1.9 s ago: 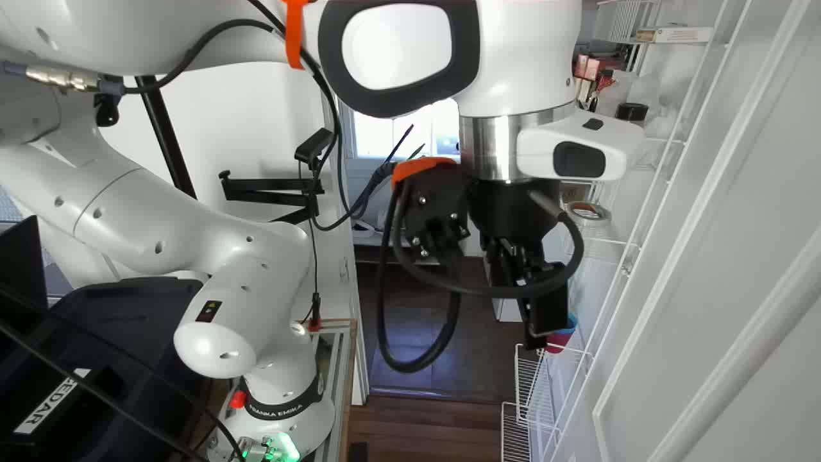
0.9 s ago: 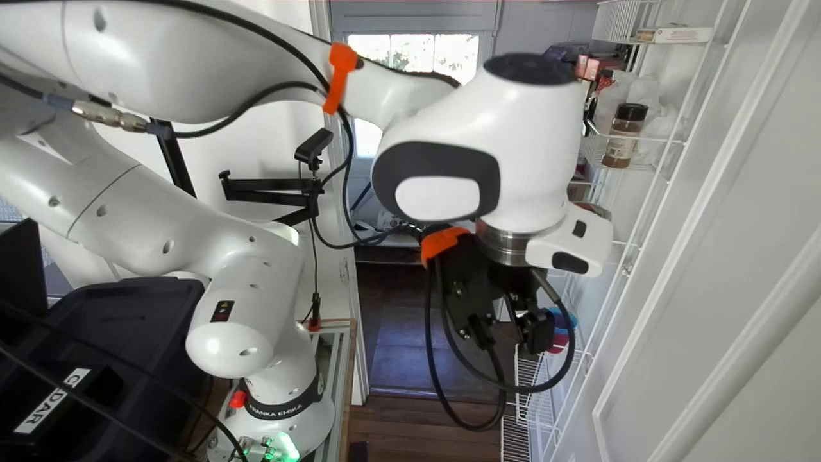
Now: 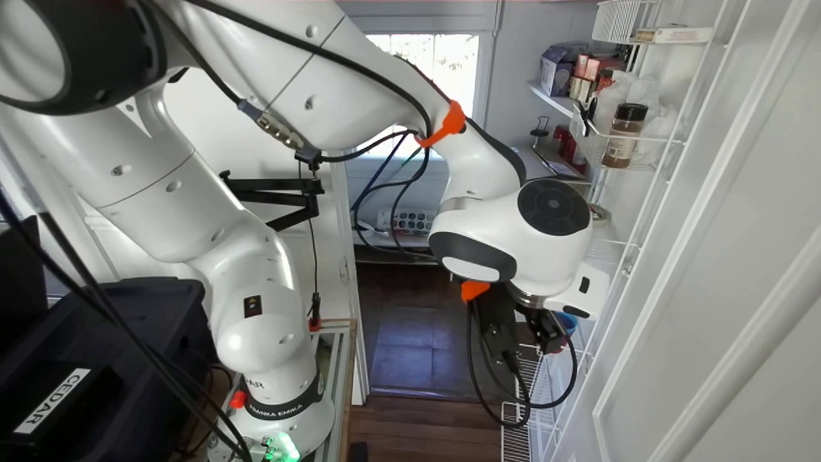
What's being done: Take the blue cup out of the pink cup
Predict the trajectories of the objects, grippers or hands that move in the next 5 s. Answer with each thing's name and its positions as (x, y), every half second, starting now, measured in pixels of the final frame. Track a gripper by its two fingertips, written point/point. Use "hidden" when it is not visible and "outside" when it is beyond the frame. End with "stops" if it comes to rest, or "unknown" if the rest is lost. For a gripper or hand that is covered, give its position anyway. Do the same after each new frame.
gripper: (538, 342)/(515, 300) (528, 339)/(513, 297) (534, 337)/(524, 298) (549, 350)/(539, 312) (564, 346)/(557, 311) (564, 338)/(562, 322) (562, 340)/(562, 317) (559, 331)/(560, 323) (559, 327)/(559, 327) (564, 330)/(564, 330) (563, 337)/(564, 322)

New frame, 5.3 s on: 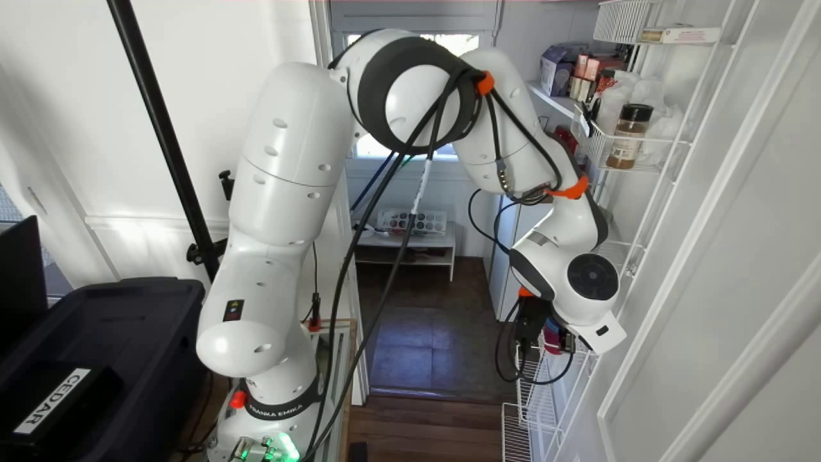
blue cup: (559, 329) (559, 329) (559, 329) (559, 329) hidden hidden (579, 318) hidden hidden hidden (576, 313)
pink cup: (557, 338) (557, 338) (557, 338) (557, 338) hidden hidden hidden (569, 326) (568, 326) (568, 326) hidden
gripper: (562, 343)/(564, 315) (559, 333)/(560, 321) (556, 338)/(558, 312) (551, 334)/(552, 323) (538, 338)/(539, 337) (545, 349)/(547, 337) (556, 351)/(557, 321) (574, 333)/(564, 297) (574, 329)/(563, 292) (577, 322)/(566, 286) (568, 334)/(560, 298)

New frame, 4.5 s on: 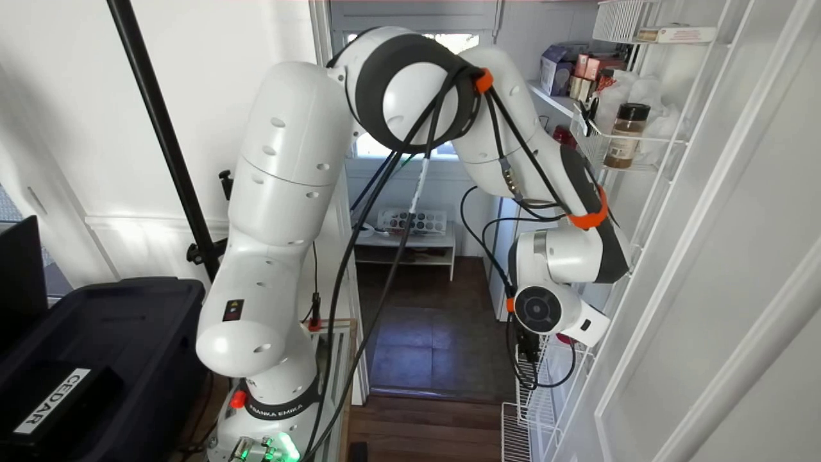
pink cup: (568, 326) hidden hidden hidden hidden hidden hidden (564, 329) (556, 326) (549, 323) (544, 322)
white door with wire racks: (681, 244) (684, 245) (684, 245) (684, 245) (684, 245) (686, 246) (685, 246) (679, 244) (668, 242) (658, 239) (652, 238)
gripper: (576, 322)/(565, 286) (569, 334)/(560, 299) (573, 339)/(570, 303) (573, 341)/(573, 316) (582, 337)/(582, 331) (581, 338)/(581, 336) (582, 340)/(582, 338) (583, 342)/(583, 339) (581, 341)/(581, 340) (566, 335)/(566, 334) (557, 334)/(557, 333)

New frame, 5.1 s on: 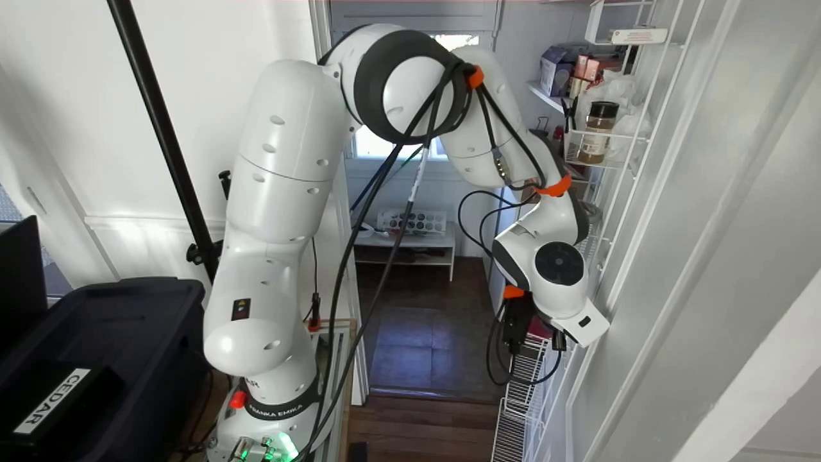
blue cup: hidden hidden (549, 318) (562, 303) (552, 287) (547, 291) (548, 293) (550, 301) (555, 297) stops
white door with wire racks: (652, 237) (653, 238) (654, 239) (658, 239) (665, 240) (670, 241) (670, 241) (672, 241) (672, 241) (671, 241) (666, 240)
gripper: (557, 333)/(557, 332) (559, 333)/(559, 332) (565, 325)/(565, 324) (574, 305)/(574, 304) (563, 294)/(562, 292) (553, 300)/(553, 299) (560, 298)/(560, 297) (561, 299)/(561, 296) (564, 308)/(558, 287) (562, 313)/(553, 280) (550, 331)/(539, 297)

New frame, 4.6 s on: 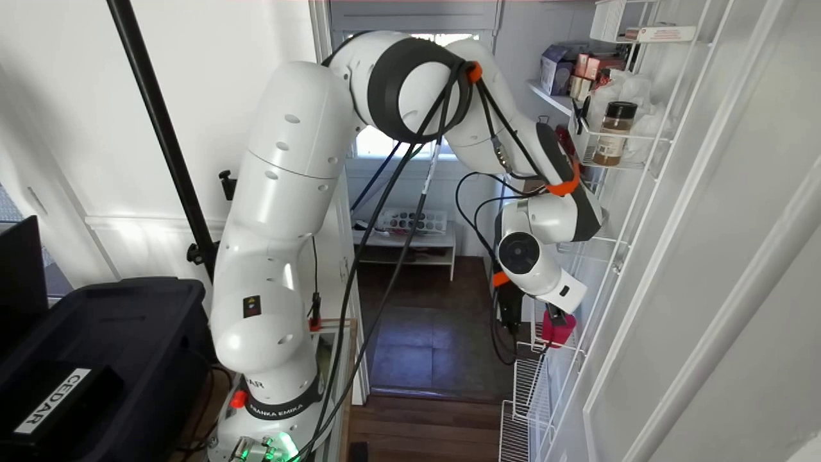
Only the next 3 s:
white door with wire racks: (671, 241) (664, 240) (658, 239) stops
gripper: (559, 316)/(551, 283) (549, 335)/(537, 301) (545, 340)/(534, 305) (527, 337)/(518, 301) (523, 328)/(513, 291) (517, 314)/(509, 277) (514, 304)/(508, 267)

